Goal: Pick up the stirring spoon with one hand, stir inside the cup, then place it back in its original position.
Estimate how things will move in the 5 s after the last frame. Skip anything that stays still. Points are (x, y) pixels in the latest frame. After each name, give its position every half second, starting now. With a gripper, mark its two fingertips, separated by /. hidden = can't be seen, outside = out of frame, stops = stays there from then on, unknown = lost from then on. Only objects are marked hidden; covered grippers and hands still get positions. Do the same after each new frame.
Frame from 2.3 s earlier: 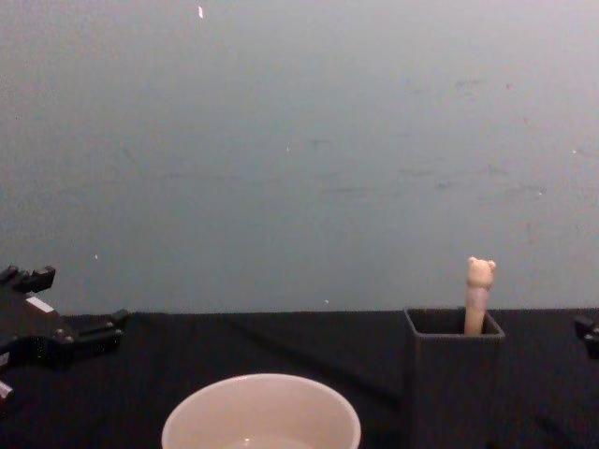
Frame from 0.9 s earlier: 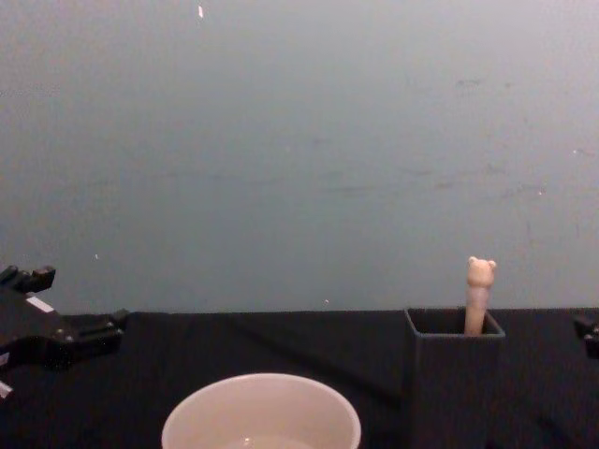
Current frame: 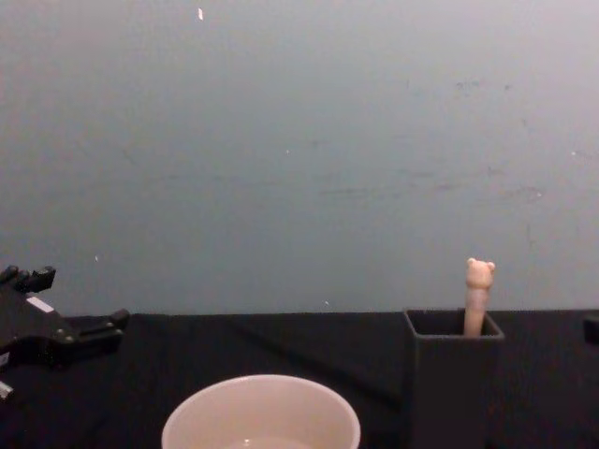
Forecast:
spoon with bear-shaped handle: (471, 357) (471, 357) (471, 357) (471, 357) (471, 357) (471, 357) (472, 357) (473, 357) (474, 356) (475, 356) (472, 311)
robot's right gripper: (594, 327)/outside (539, 324)/(593, 285) (477, 310)/(531, 274) (455, 300)/(510, 271) (445, 295)/(500, 270) (444, 296)/(499, 271) (445, 296)/(500, 270) (453, 290)/(489, 274) (468, 285)/(481, 279) (468, 285)/(481, 280) (472, 247)/(485, 242)

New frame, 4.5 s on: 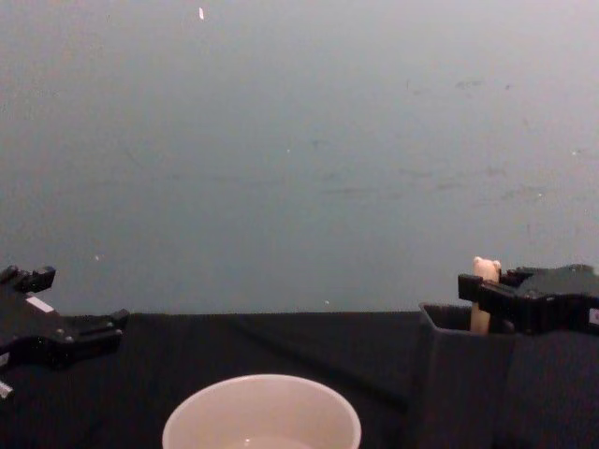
spoon with bear-shaped handle: (475, 356) (472, 311) (469, 265) (436, 208) (379, 203) (316, 290) (290, 367) (256, 404) (248, 402) (291, 371) (287, 383)
robot's right gripper: (468, 285)/(481, 280) (472, 247)/(485, 242) (475, 185)/(488, 183) (463, 109)/(476, 109) (385, 111)/(398, 112) (315, 196)/(329, 193) (279, 283)/(292, 275) (238, 330)/(252, 319) (217, 328)/(232, 318) (260, 296)/(274, 288) (285, 292)/(299, 283)

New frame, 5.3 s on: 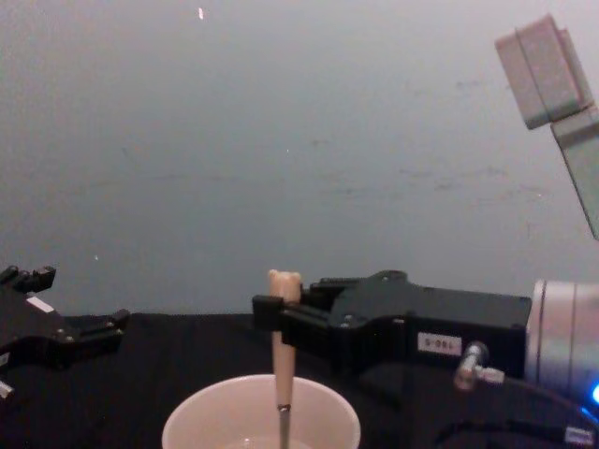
spoon with bear-shaped handle: (284, 390) (250, 377) (236, 355) (265, 370) (295, 386) (253, 392) (243, 368) (280, 362) (297, 390) (253, 394) (234, 383)
robot's right gripper: (265, 307)/(279, 297) (201, 304)/(217, 294) (212, 276)/(227, 268) (269, 275)/(283, 266) (279, 303)/(292, 293) (228, 317)/(243, 306) (218, 290)/(233, 281) (269, 282)/(283, 274) (278, 305)/(292, 295) (223, 309)/(238, 298) (215, 307)/(230, 298)

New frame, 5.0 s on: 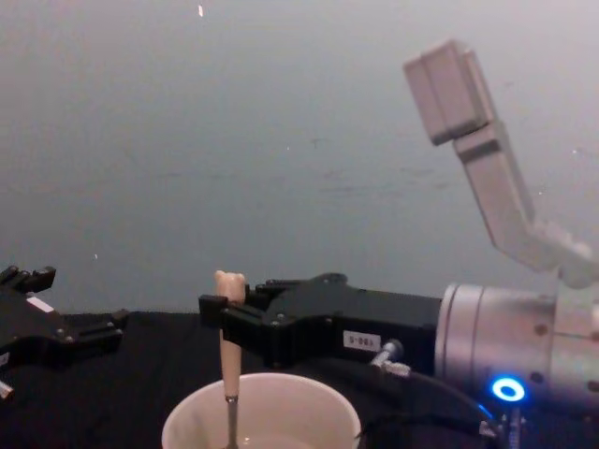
spoon with bear-shaped handle: (231, 384) (271, 365) (287, 379) (288, 341) (299, 305) (319, 260) (389, 200) (461, 181) (477, 220) (461, 281) (454, 323)
robot's right gripper: (211, 307)/(226, 298) (254, 289)/(269, 281) (270, 298)/(284, 290) (276, 258)/(290, 252) (288, 221)/(303, 217) (320, 173)/(335, 172) (400, 110)/(414, 112) (472, 96)/(486, 97) (480, 138)/(493, 138) (457, 199)/(470, 197) (445, 243)/(458, 241)

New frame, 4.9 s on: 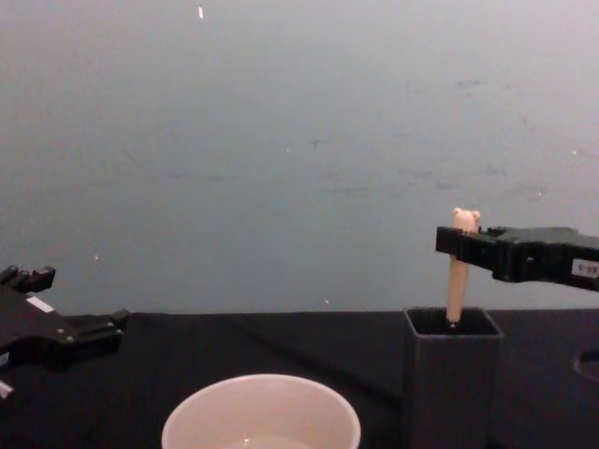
spoon with bear-shaped handle: (454, 321) (451, 336) (455, 343) (461, 344) (468, 346) (474, 350) (471, 357) stops
robot's right gripper: (446, 239)/(459, 237) (446, 257)/(459, 255) (457, 266)/(470, 265) (470, 271)/(483, 269) (471, 271)/(484, 269) (464, 270)/(486, 268) (450, 272)/(497, 266) (451, 255)/(510, 249) (513, 170)/(582, 172) (537, 306)/outside (541, 335)/outside

